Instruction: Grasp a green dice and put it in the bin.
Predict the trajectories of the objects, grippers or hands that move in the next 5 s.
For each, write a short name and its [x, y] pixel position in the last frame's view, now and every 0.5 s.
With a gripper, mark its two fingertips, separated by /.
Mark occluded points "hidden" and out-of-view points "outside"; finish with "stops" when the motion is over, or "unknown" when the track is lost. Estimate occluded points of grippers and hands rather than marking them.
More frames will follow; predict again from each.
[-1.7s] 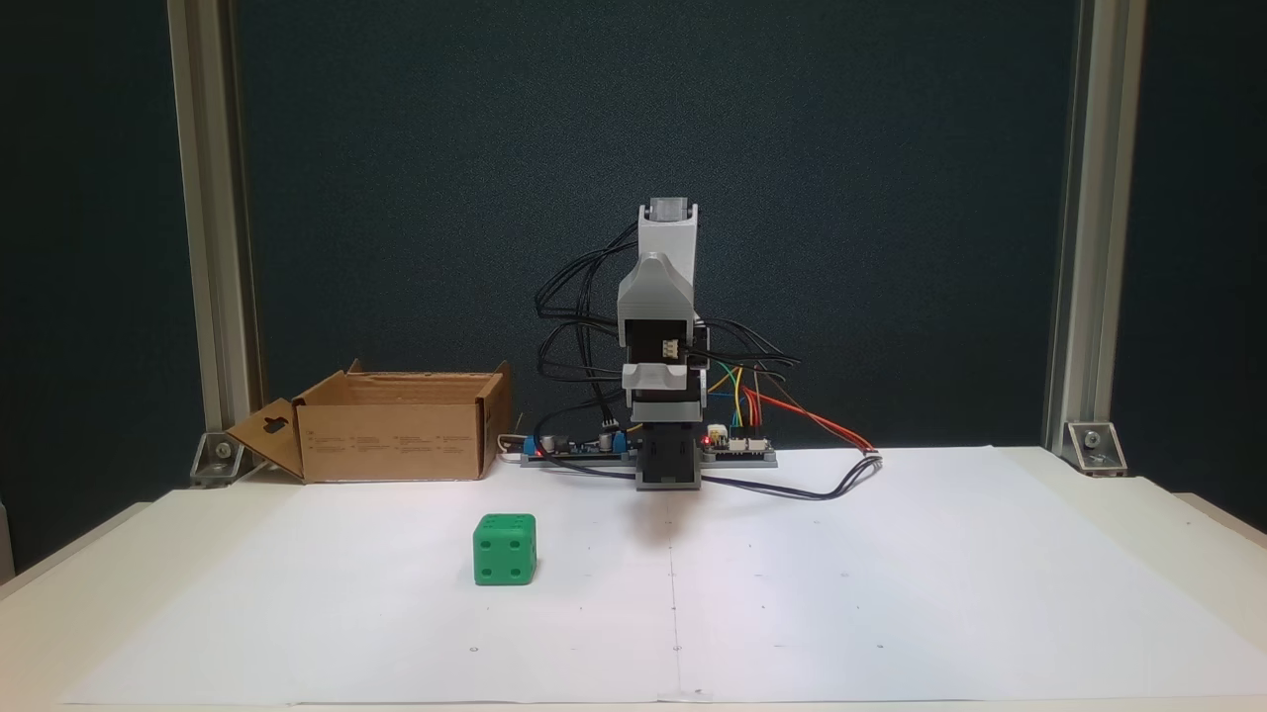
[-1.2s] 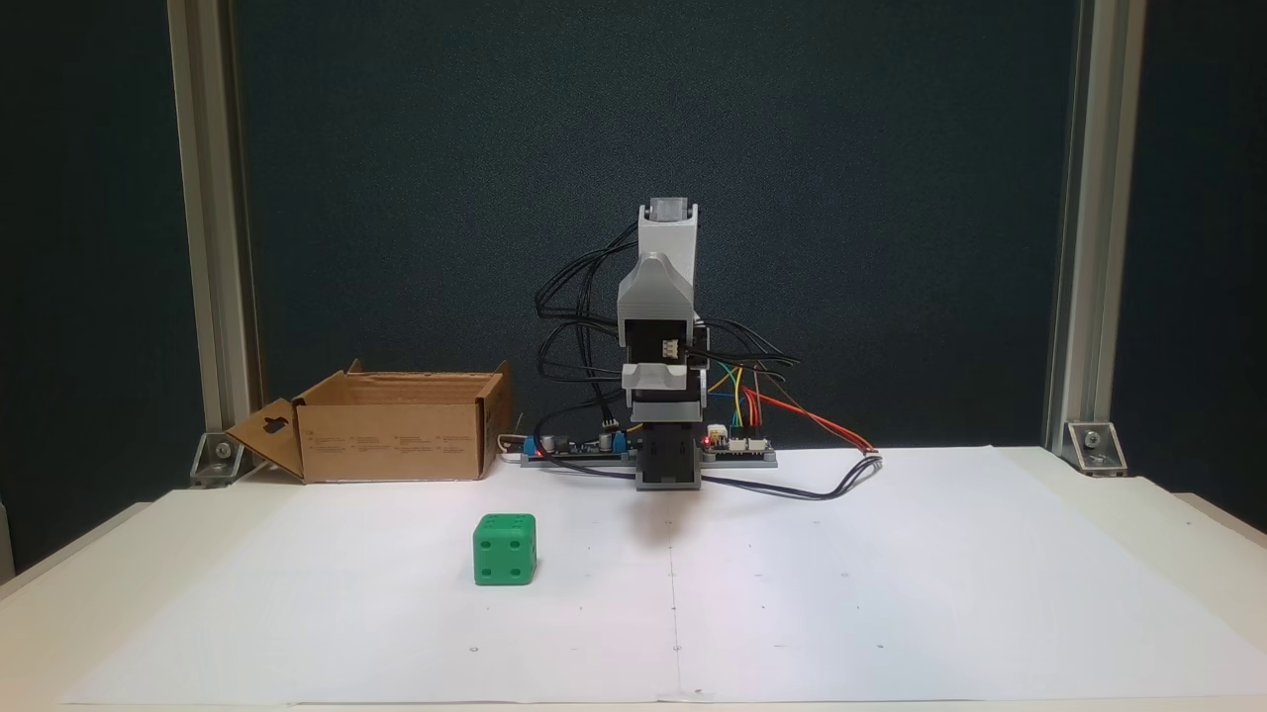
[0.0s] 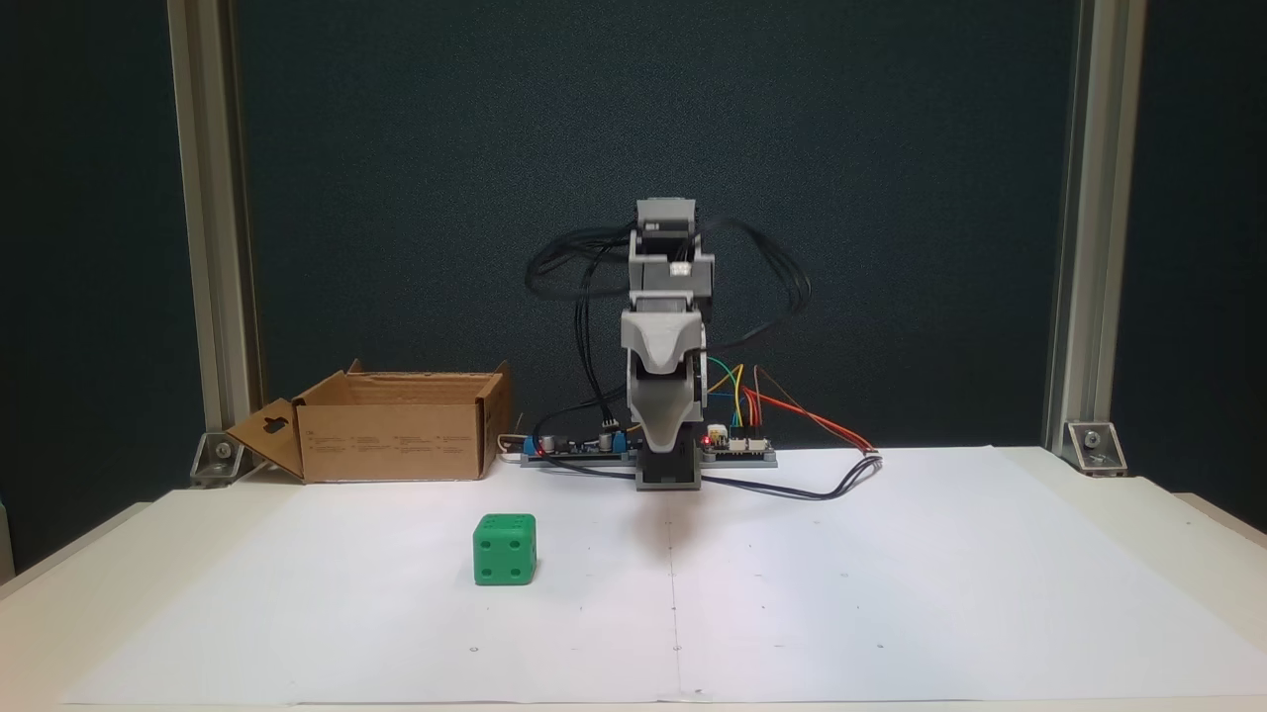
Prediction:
gripper: [672, 359]/[673, 421] [580, 359]/[611, 379] [563, 370]/[597, 365] [515, 392]/[544, 380] [473, 400]/[506, 387] [499, 445]/[522, 420] [492, 490]/[515, 456] [482, 523]/[507, 486] [480, 538]/[506, 501] stops

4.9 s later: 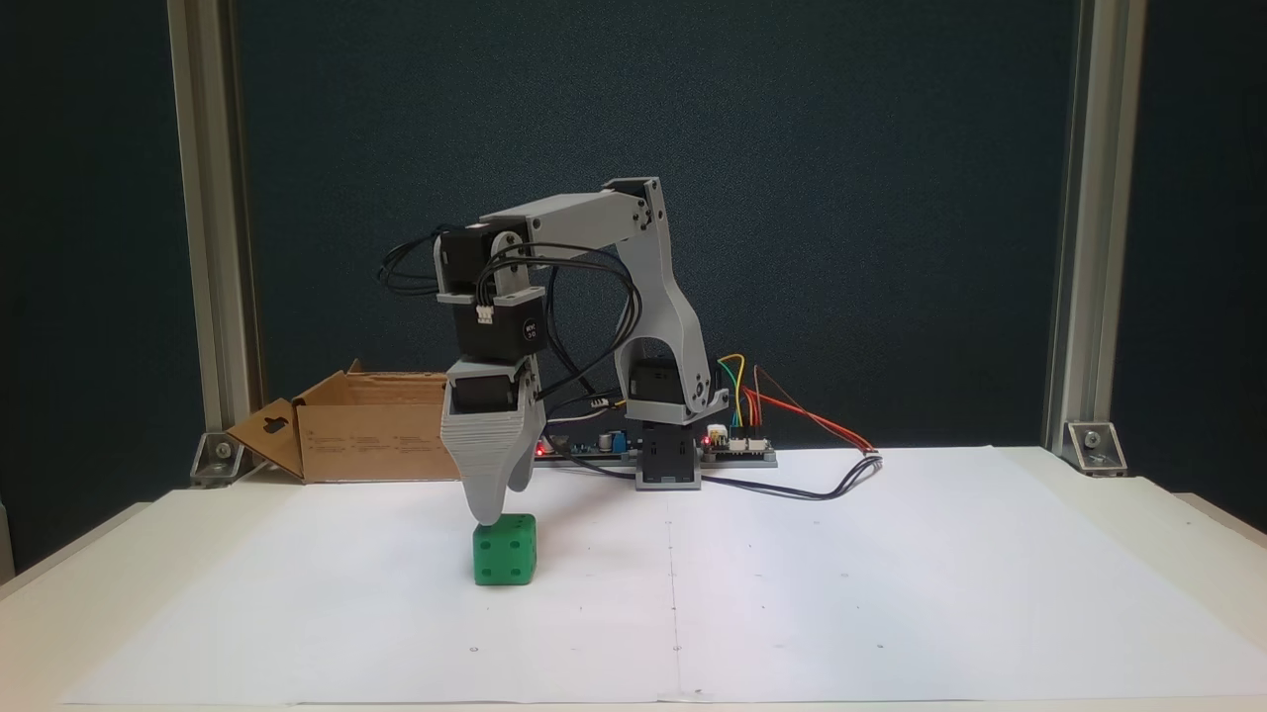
green dice: [505, 550] [505, 550] [505, 550] [505, 550] [505, 550] [505, 550] [505, 550] [507, 549] [510, 485] [500, 394] [432, 353]
gripper: [482, 543]/[508, 505] [472, 535]/[500, 503] [481, 556]/[508, 523] [475, 570]/[503, 539] [474, 584]/[501, 553] [475, 601]/[502, 567] [479, 600]/[501, 572] [489, 595]/[501, 578] [504, 575]/[520, 557] [465, 415]/[490, 411] [387, 373]/[422, 375]

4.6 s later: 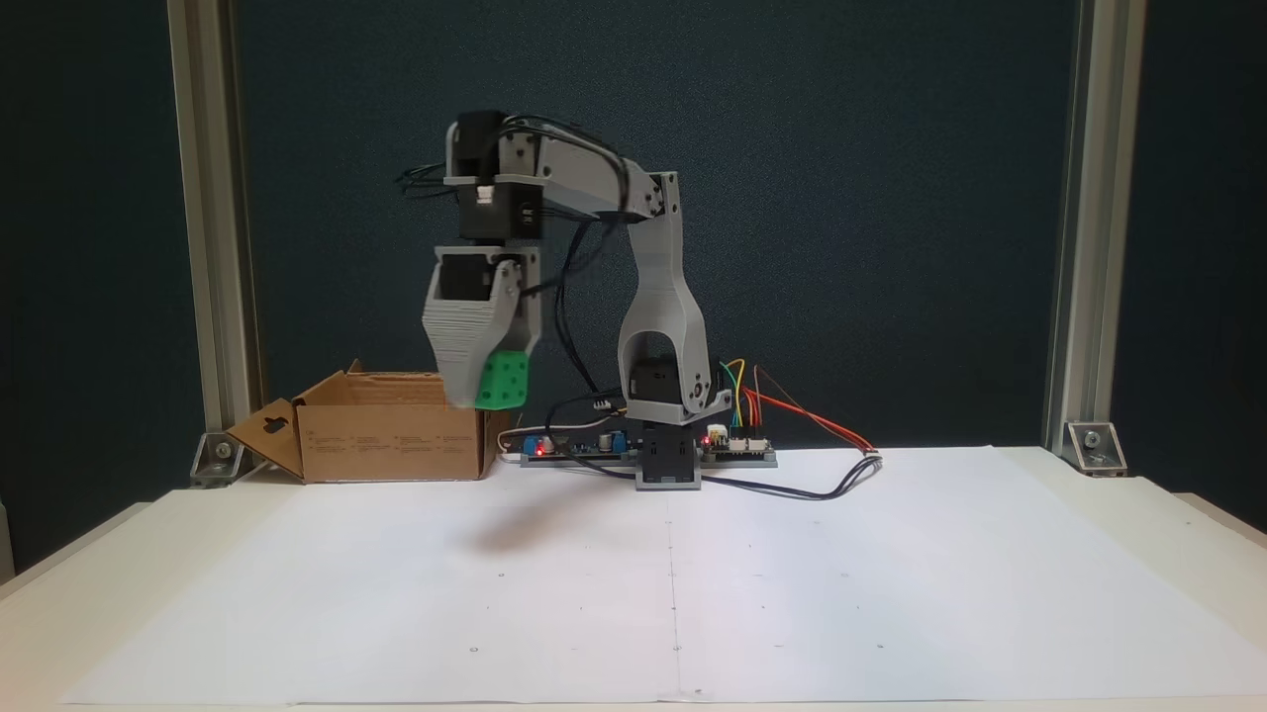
green dice: [495, 380] [416, 346] [396, 356] hidden hidden hidden hidden hidden hidden hidden hidden
gripper: [456, 414]/[483, 410] [372, 364]/[408, 367] [358, 356]/[388, 362] [343, 369]/[396, 377] [264, 304]/[327, 333] [419, 214]/[461, 283] [676, 320]/[669, 384] [690, 195]/[682, 292] [687, 259]/[679, 350] [684, 265]/[679, 354] [684, 294]/[678, 379]

